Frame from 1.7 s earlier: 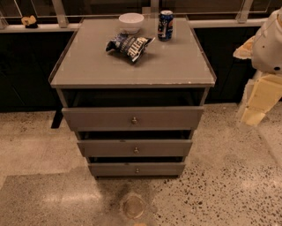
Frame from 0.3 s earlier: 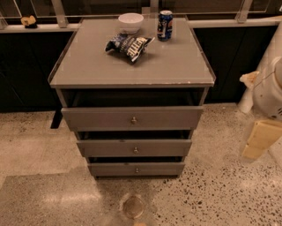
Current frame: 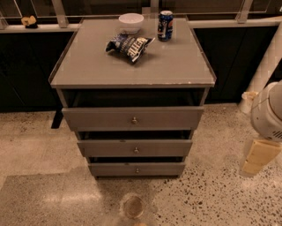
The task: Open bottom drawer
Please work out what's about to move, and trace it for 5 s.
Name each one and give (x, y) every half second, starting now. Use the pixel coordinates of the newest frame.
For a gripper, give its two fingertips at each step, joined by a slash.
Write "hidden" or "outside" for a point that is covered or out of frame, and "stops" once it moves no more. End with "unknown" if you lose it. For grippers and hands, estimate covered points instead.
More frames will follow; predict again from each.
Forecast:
robot gripper with yellow fingers: (242, 96)/(246, 174) (244, 113)/(247, 187) (248, 126)/(250, 194) (250, 133)/(251, 197) (248, 133)/(249, 196) (247, 142)/(247, 203) (245, 162)/(243, 216) (237, 172)/(233, 221) (226, 169)/(216, 215) (226, 169)/(215, 215) (226, 172)/(215, 219)

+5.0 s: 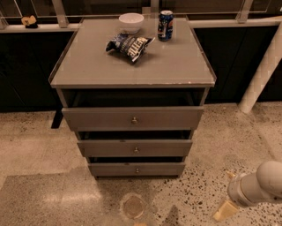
robot gripper with yellow fingers: (226, 172)/(215, 219) (223, 181)/(209, 224) (215, 185)/(202, 224) (209, 185)/(197, 222) (209, 186)/(197, 223) (203, 185)/(192, 222) (195, 182)/(184, 218) (187, 177)/(177, 212) (180, 172)/(173, 207) stops

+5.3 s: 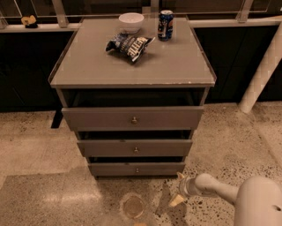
robot gripper with yellow fingers: (178, 173)/(170, 206) (169, 169)/(163, 201) (166, 168)/(160, 199) (164, 167)/(159, 197) (163, 162)/(158, 194) (162, 161)/(157, 192) (159, 159)/(154, 188) (158, 159)/(153, 186) (157, 158)/(152, 178) (157, 159)/(152, 175) (156, 159)/(153, 173)

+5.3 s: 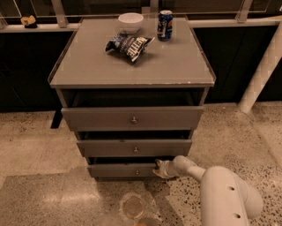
grey wooden drawer with brass knob: (136, 166) (136, 167) (136, 169) (136, 169) (136, 170) (136, 171) (136, 173) stops
robot gripper with yellow fingers: (156, 160)/(153, 171) (156, 160)/(153, 171) (155, 164)/(153, 174) (155, 165)/(153, 175) (155, 166)/(153, 176) (155, 168)/(153, 178) (156, 171)/(155, 182) (156, 172)/(155, 183) (157, 173)/(155, 184) (157, 174)/(156, 185) (157, 176)/(156, 187)

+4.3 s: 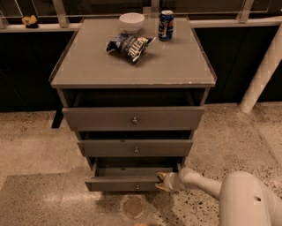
grey wooden drawer with brass knob: (136, 174) (136, 175) (136, 176) (136, 176) (136, 177) (136, 178) (136, 179) (136, 180) (136, 182) (136, 184) (136, 185)
robot gripper with yellow fingers: (157, 174)/(156, 185) (157, 175)/(156, 186) (157, 177)/(156, 188) (157, 178)/(156, 189) (158, 179)/(156, 190) (158, 180)/(156, 192) (158, 182)/(156, 194) (158, 185)/(156, 197) (158, 188)/(157, 200) (159, 192)/(157, 204) (159, 193)/(158, 205)

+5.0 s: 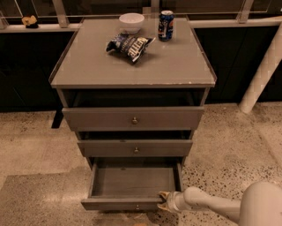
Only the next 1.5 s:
robot gripper with yellow fingers: (159, 193)/(158, 205) (159, 193)/(158, 205) (160, 190)/(159, 212) (162, 187)/(161, 221)

